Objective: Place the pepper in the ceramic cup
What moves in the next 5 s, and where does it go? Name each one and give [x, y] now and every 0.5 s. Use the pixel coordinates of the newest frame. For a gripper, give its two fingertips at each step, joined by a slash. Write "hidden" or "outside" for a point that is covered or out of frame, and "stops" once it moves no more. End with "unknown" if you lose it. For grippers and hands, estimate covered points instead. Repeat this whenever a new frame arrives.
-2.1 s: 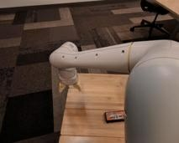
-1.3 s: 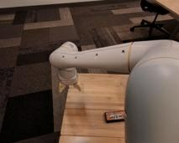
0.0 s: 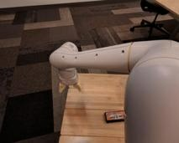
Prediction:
robot's right gripper: [62, 94]/[80, 92] [62, 94]/[80, 92] [62, 94]/[80, 92] [62, 94]/[80, 92] [62, 94]/[80, 92] [66, 95]/[84, 91] [80, 95]/[98, 90] [100, 103]/[116, 94] [100, 103]/[116, 94] [109, 107]/[122, 94] [124, 117]/[132, 102]

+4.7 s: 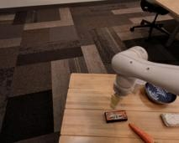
orange pepper: [143, 134] [143, 134] [143, 134] [143, 134] [143, 134] [143, 134] [143, 134] [144, 128] [146, 113] [148, 102] [146, 91]
robot's right gripper: [114, 111]/[125, 98] [124, 116]/[132, 102] [125, 119]/[133, 104] [135, 132]/[143, 115] [143, 141]/[149, 124] outside/[149, 127] [142, 141]/[145, 130] [144, 129]/[144, 128] [146, 108]/[146, 107] [147, 104]/[147, 103] [144, 92]/[145, 91]

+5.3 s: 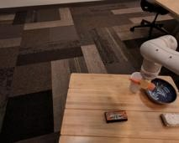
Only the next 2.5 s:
orange pepper: [143, 84] [141, 81] [139, 78] [137, 76] stops
robot's right gripper: [141, 85]/[141, 84] [137, 77]/[137, 76] [137, 78]/[137, 77] [136, 79]/[136, 78] [134, 84]/[136, 75] [134, 87]/[138, 71]

